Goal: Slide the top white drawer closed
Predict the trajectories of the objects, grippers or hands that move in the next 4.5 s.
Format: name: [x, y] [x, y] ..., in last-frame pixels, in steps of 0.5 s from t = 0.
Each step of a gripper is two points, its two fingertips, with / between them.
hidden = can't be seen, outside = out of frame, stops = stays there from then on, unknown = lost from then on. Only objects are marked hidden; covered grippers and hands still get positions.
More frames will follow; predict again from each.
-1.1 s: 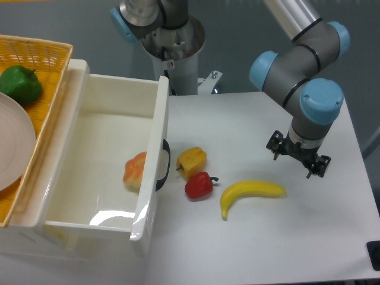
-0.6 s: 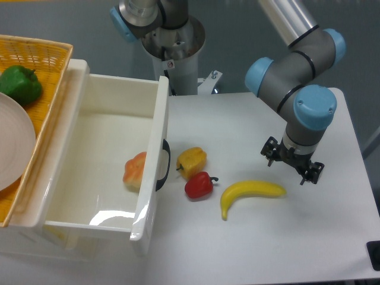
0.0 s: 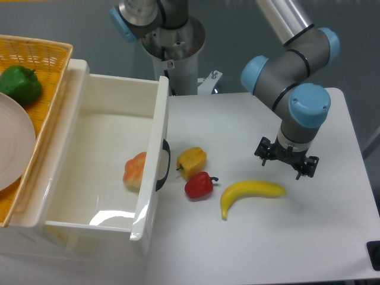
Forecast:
white drawer with black handle: [107, 159] [107, 159] [107, 159] [107, 159] [107, 159] [99, 158] [92, 156] [71, 155] [50, 154] [37, 153]
orange bread roll: [137, 171] [137, 171] [137, 171] [137, 171] [137, 171] [129, 169] [122, 167] [103, 167] [82, 167] [69, 166]
gripper: [297, 175]/[265, 164] [279, 178]/[269, 175] [231, 169]/[226, 167] [196, 178]/[191, 175] [179, 181]/[173, 179] [173, 178]/[167, 176] [155, 175]/[149, 173] [137, 174]/[131, 171] [113, 169]/[107, 166] [97, 167]/[92, 164]

